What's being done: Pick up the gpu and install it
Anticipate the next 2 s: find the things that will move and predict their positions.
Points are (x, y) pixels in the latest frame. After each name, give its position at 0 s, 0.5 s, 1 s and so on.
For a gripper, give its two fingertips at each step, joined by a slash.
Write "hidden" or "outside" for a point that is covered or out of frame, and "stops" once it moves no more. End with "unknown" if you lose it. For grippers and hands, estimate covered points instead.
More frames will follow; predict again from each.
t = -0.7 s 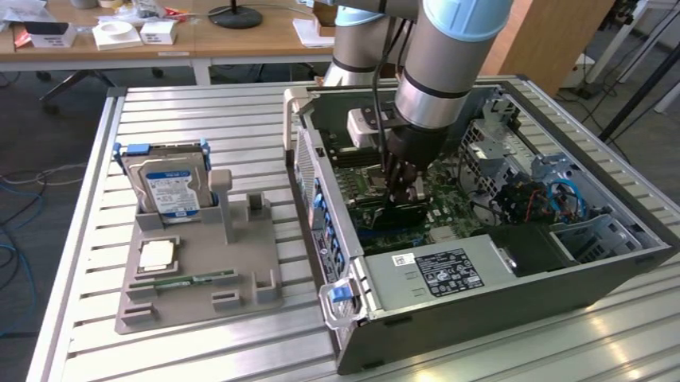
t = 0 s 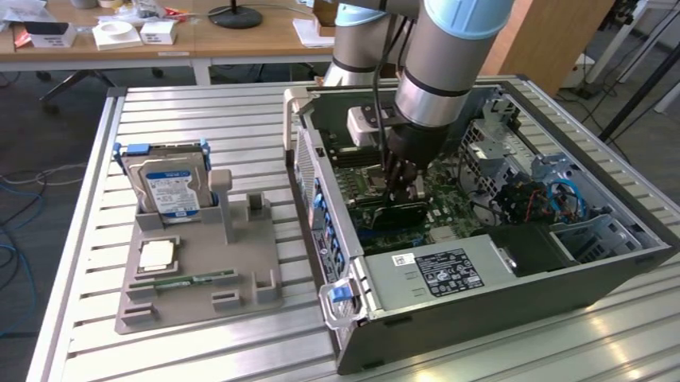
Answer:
gripper: (389, 203)/(389, 203) (391, 197)/(391, 197) (393, 190)/(393, 190) (395, 183)/(395, 183) (397, 177)/(397, 177)

